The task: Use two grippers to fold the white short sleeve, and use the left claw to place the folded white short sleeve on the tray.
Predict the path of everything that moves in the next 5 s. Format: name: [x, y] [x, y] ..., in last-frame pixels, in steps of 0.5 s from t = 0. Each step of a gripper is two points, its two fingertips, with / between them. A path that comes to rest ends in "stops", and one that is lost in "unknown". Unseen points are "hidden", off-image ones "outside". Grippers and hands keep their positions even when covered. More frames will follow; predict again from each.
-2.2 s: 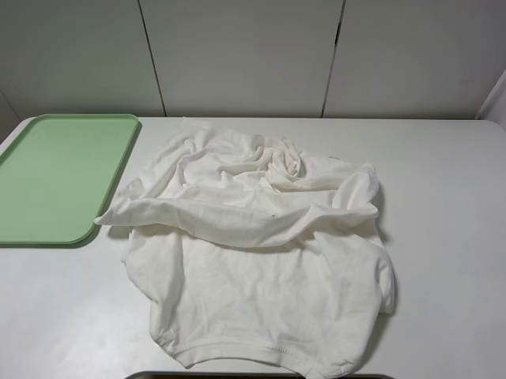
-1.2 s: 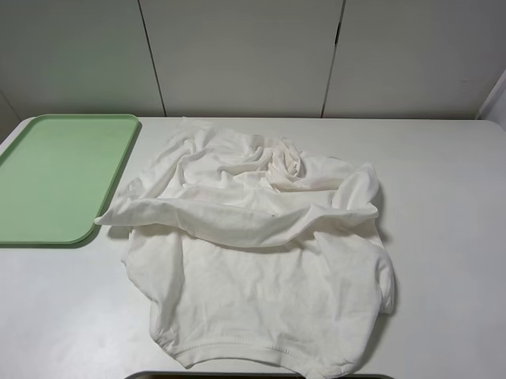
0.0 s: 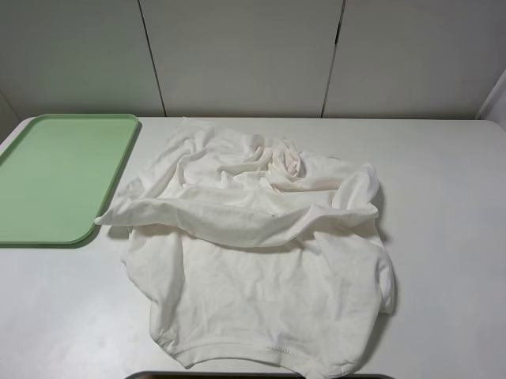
left gripper: outside outside outside outside outside [141, 181]/[150, 163] [113, 214]/[130, 179] [109, 218]/[128, 179] [120, 204]/[136, 170] [130, 206]/[143, 175] [139, 218]/[150, 190]
right gripper: outside outside [468, 227]/[462, 209] [436, 226]/[429, 211] [404, 225]/[397, 213] [378, 231]/[373, 220] [359, 247]/[360, 234] [345, 243]/[351, 219] [337, 237]/[341, 201] [339, 231]/[339, 203] [347, 220]/[345, 209]

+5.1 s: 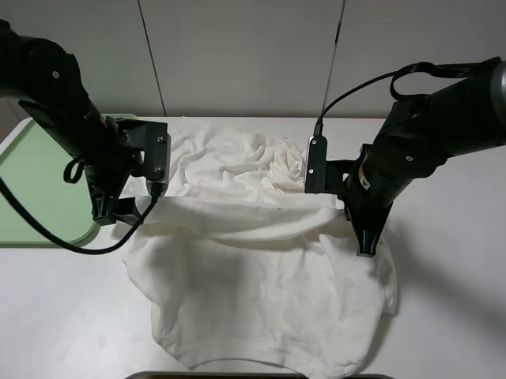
white short-sleeve shirt: [255, 245] [255, 245] [258, 244] [279, 232] [281, 179] [265, 113] [255, 159] [248, 174] [248, 181] [249, 208] [250, 218]
left gripper: [140, 220]/[151, 193] [145, 219]/[150, 206] [148, 201]/[150, 195] [157, 168]/[160, 162] outside outside [131, 92]/[134, 85] [134, 86]/[137, 79] [123, 100]/[126, 95] [113, 170]/[117, 164] [100, 215]/[123, 183]
right gripper: [348, 218]/[346, 210] [348, 218]/[346, 210] [354, 205]/[353, 197] [385, 148]/[386, 139] outside outside [363, 94]/[361, 87] [369, 90]/[367, 83] [374, 107]/[371, 100] [382, 172]/[379, 165] [395, 223]/[383, 194]

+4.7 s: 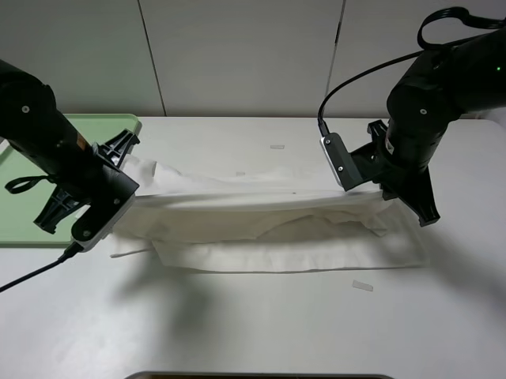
left gripper: [110, 197]/[114, 192] [95, 225]/[128, 177] [106, 201]/[126, 156] [98, 150]/[110, 127] [92, 111]/[98, 105] outside outside outside outside outside outside
right gripper: [385, 197]/[382, 191] [401, 238]/[383, 196] [403, 229]/[391, 182] [418, 172]/[410, 147] [432, 127]/[426, 118] [440, 122]/[434, 111] [448, 116]/[442, 104] [448, 116]/[441, 101] [435, 122]/[429, 104] [424, 129]/[416, 108] [420, 148]/[412, 127]

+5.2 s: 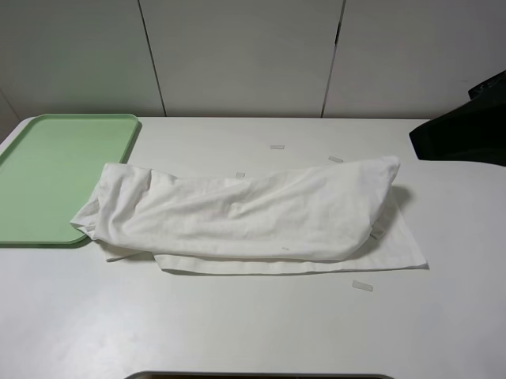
right gripper: [418, 156]/[410, 134] [410, 140]/[403, 117] [394, 151]/[391, 137] [380, 157]/[432, 157] [379, 177]/[425, 179] [377, 193]/[421, 197] [377, 198]/[418, 206] [372, 194]/[402, 209] [376, 206]/[388, 214] [386, 210]/[390, 214] [385, 213]/[389, 217]

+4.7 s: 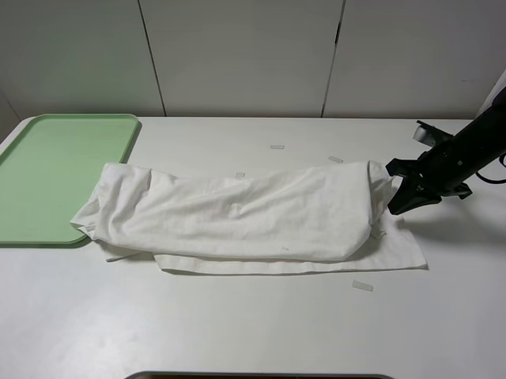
white short-sleeve shirt: [250, 218] [250, 218] [250, 218] [250, 218] [250, 219] [258, 221] [262, 223] [265, 224] [264, 224] [257, 222] [250, 220]
right gripper: [390, 209]/[394, 213] [381, 214]/[387, 218] [370, 184]/[405, 189] [353, 167]/[399, 172] [350, 190]/[396, 194] [362, 207]/[408, 212] [369, 214]/[405, 219] [374, 219]/[398, 222] [368, 217]/[390, 218] [350, 205]/[372, 205] [332, 193]/[353, 192]

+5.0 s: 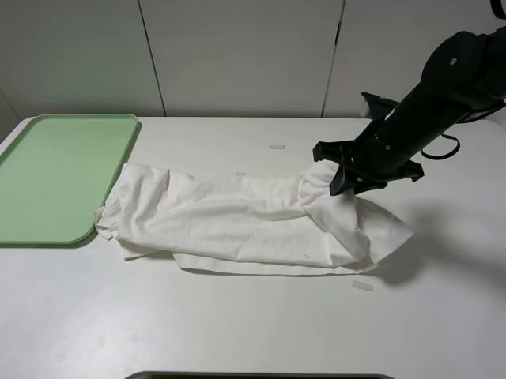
white short-sleeve shirt: [250, 220] [235, 218] [221, 216] [213, 217] [214, 220] [214, 220] [215, 220] [214, 219] [210, 215] [206, 211] [206, 212]
right gripper: [332, 193]/[353, 192] [307, 191]/[328, 191] [285, 188]/[306, 189] [237, 188]/[270, 188] [190, 202]/[228, 197] [183, 194]/[221, 182] [212, 201]/[247, 188] [211, 192]/[243, 183] [215, 173]/[235, 168] [220, 155]/[230, 153] [214, 158]/[227, 156]

